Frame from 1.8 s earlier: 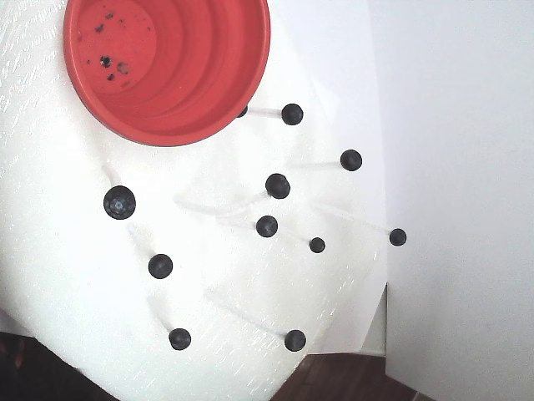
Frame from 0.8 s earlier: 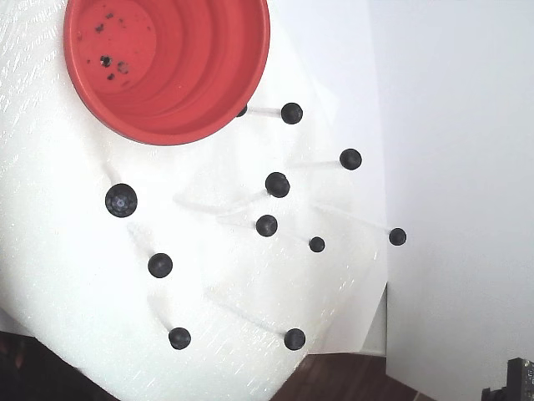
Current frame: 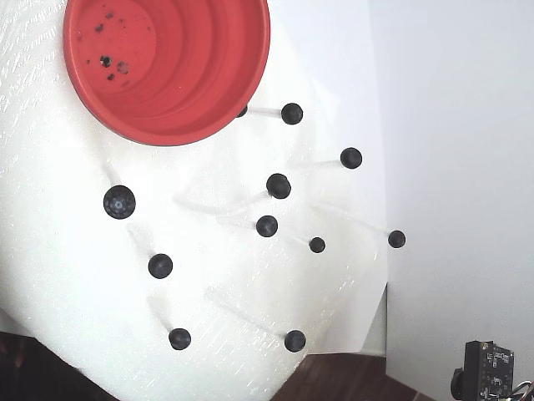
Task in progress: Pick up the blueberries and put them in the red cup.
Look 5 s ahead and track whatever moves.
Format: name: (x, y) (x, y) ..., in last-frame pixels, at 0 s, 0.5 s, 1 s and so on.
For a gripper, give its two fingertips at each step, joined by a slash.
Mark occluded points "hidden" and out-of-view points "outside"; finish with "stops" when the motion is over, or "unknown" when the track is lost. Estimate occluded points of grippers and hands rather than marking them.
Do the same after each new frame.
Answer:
black gripper with pink fingertips: outside (340, 390)/(370, 397) (332, 374)/(363, 379) (315, 367)/(348, 371) (297, 362)/(332, 365) (284, 355)/(320, 357) (272, 353)/(309, 355) (266, 346)/(304, 349) (267, 334)/(304, 338) stops

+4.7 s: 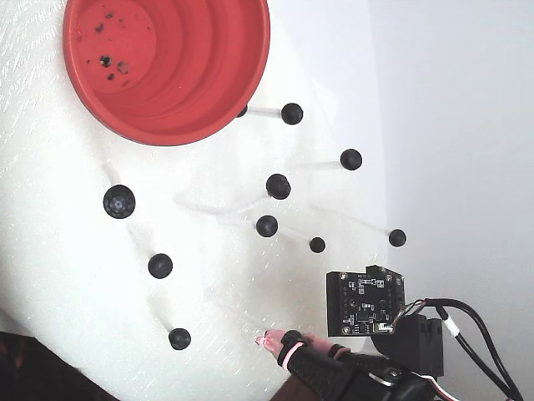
blueberry: (295, 340) (295, 340) (295, 340) (298, 339) (294, 334) (310, 308) (311, 289) (322, 251) (321, 211) (313, 160) (285, 118)
black gripper with pink fingertips: (267, 337)/(303, 338) (272, 338)/(302, 338) (275, 338)/(302, 338) (277, 338)/(306, 337) (272, 334)/(303, 332) (286, 307)/(318, 305) (284, 288)/(320, 286) (293, 250)/(331, 248) (289, 208)/(330, 209) (280, 155)/(323, 162) (251, 109)/(297, 119)

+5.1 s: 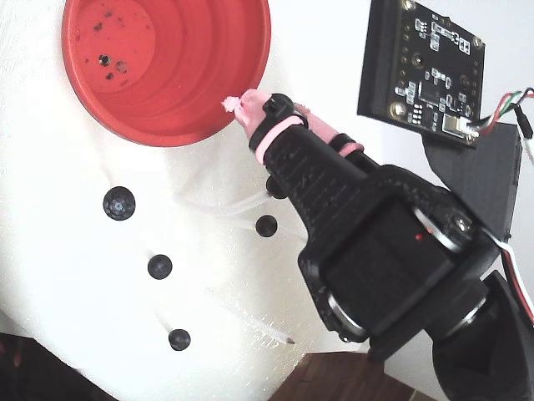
blueberry: (278, 110) (188, 73) (144, 55) (100, 38) (83, 31) stops
black gripper with pink fingertips: (244, 100)/(291, 111) (219, 70)/(278, 89) (244, 91)/(300, 108) (269, 111)/(322, 128) (290, 153)/(338, 165) (304, 197)/(346, 203) (311, 223)/(348, 227) (285, 219)/(325, 226) (267, 208)/(309, 216) (260, 197)/(302, 206) (253, 186)/(295, 198)

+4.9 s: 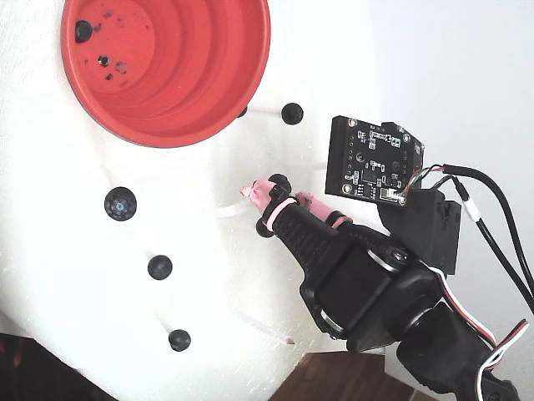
blueberry: (278, 185) (278, 185) (277, 186) (275, 185) (279, 183) (274, 176) (253, 169) (270, 130) (275, 89) (181, 43) (138, 14)
black gripper with pink fingertips: (255, 188)/(297, 200) (245, 177)/(289, 190) (247, 180)/(285, 189) (247, 181)/(282, 188) (249, 179)/(286, 185) (242, 173)/(282, 179) (218, 167)/(264, 172) (233, 125)/(282, 134) (252, 84)/(303, 98) (244, 81)/(301, 97) (233, 101)/(290, 112)

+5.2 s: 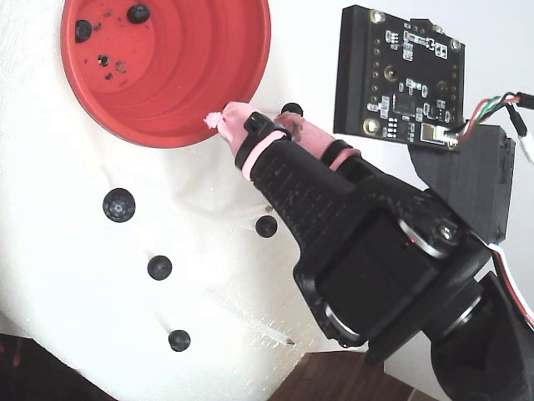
black gripper with pink fingertips: (227, 114)/(283, 123) (217, 162)/(277, 162) (208, 210)/(270, 200) (195, 252)/(261, 235) (170, 266)/(238, 246) (144, 253)/(214, 233) (120, 244)/(188, 220) (99, 238)/(163, 211) (91, 229)/(153, 203) (90, 219)/(151, 195) (89, 211)/(150, 189)

